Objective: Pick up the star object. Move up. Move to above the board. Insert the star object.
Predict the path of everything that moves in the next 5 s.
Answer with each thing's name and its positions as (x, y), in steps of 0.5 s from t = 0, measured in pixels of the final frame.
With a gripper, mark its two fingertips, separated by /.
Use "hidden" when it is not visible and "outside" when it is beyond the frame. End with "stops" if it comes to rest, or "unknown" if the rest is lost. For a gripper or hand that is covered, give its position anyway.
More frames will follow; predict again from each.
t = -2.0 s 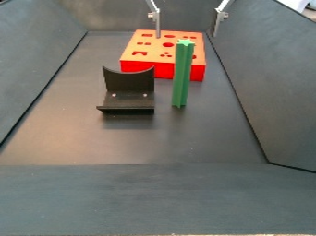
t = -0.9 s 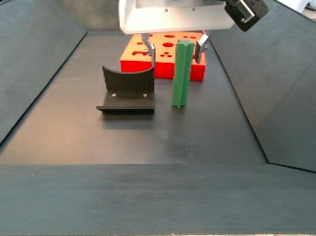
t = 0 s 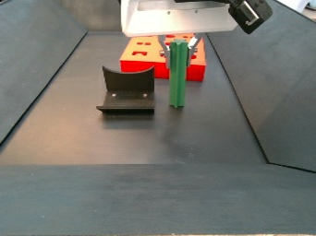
green star peg: (178, 73) (178, 73) (176, 72) (179, 46) (182, 24) (184, 0) (181, 0) hidden hidden hidden hidden
gripper: (169, 66)/(186, 65) (169, 67)/(186, 65) (167, 63)/(184, 61) (169, 38)/(188, 36) (171, 6)/(192, 4) outside outside outside outside outside outside

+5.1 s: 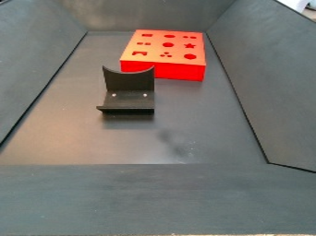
green star peg: hidden (176, 0) (190, 0) (192, 4) (192, 9) (192, 16) (193, 17) (193, 18) (193, 19) (192, 20) (191, 21)
gripper: outside outside outside outside outside (187, 3)/(196, 5) (190, 4)/(196, 7) (193, 4)/(197, 7) (192, 4)/(195, 7) (189, 4)/(191, 7) (190, 6)/(192, 10)

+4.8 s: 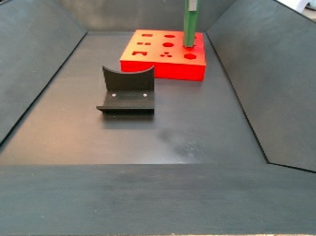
green star peg: (191, 21) (191, 21) (191, 21) (192, 21) (195, 21) (195, 22) (195, 22) (194, 25) (191, 36) stops
gripper: (190, 6)/(192, 10) (190, 6)/(192, 10) (191, 6)/(193, 10) (192, 6)/(193, 10) (196, 6)/(197, 10) (191, 8)/(191, 12) (191, 7)/(191, 10) (195, 10)/(195, 13) (189, 25)/(190, 30) stops

